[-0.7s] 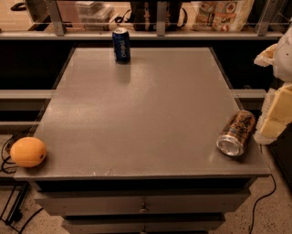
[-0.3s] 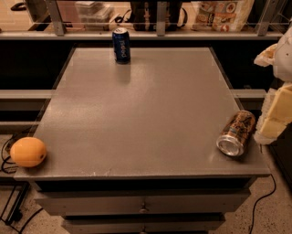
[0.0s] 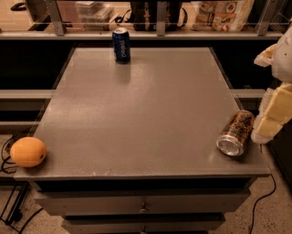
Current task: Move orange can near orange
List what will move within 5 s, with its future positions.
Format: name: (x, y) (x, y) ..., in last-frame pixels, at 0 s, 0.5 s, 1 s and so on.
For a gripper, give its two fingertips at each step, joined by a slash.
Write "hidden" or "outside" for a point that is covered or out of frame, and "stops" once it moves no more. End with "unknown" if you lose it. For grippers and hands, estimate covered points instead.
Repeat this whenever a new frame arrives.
orange-brown soda can: (236, 133) (236, 133) (236, 133) (236, 133) (236, 133) (236, 133) (236, 135) (224, 118) (208, 117) (186, 120) (165, 120)
robot gripper with yellow fingers: (259, 139)/(256, 61) (246, 140)/(256, 70) (235, 143)/(253, 80) (225, 146)/(247, 89) (218, 154)/(241, 98) (220, 154)/(239, 106) (224, 154)/(239, 116) (212, 138)/(227, 97) (197, 137)/(211, 95) (177, 142)/(190, 98) (158, 144)/(169, 95)

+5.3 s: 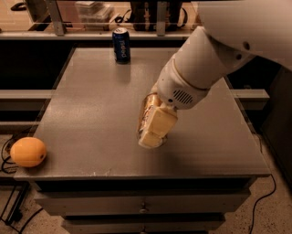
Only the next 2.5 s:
orange-brown soda can: (153, 120) (128, 114) (96, 107) (83, 112) (70, 116) (61, 119)
robot gripper with yellow fingers: (147, 145)/(157, 94) (123, 139)/(132, 89) (92, 131)/(98, 81) (80, 135)/(84, 87) (68, 139)/(70, 92) (61, 142)/(60, 96)

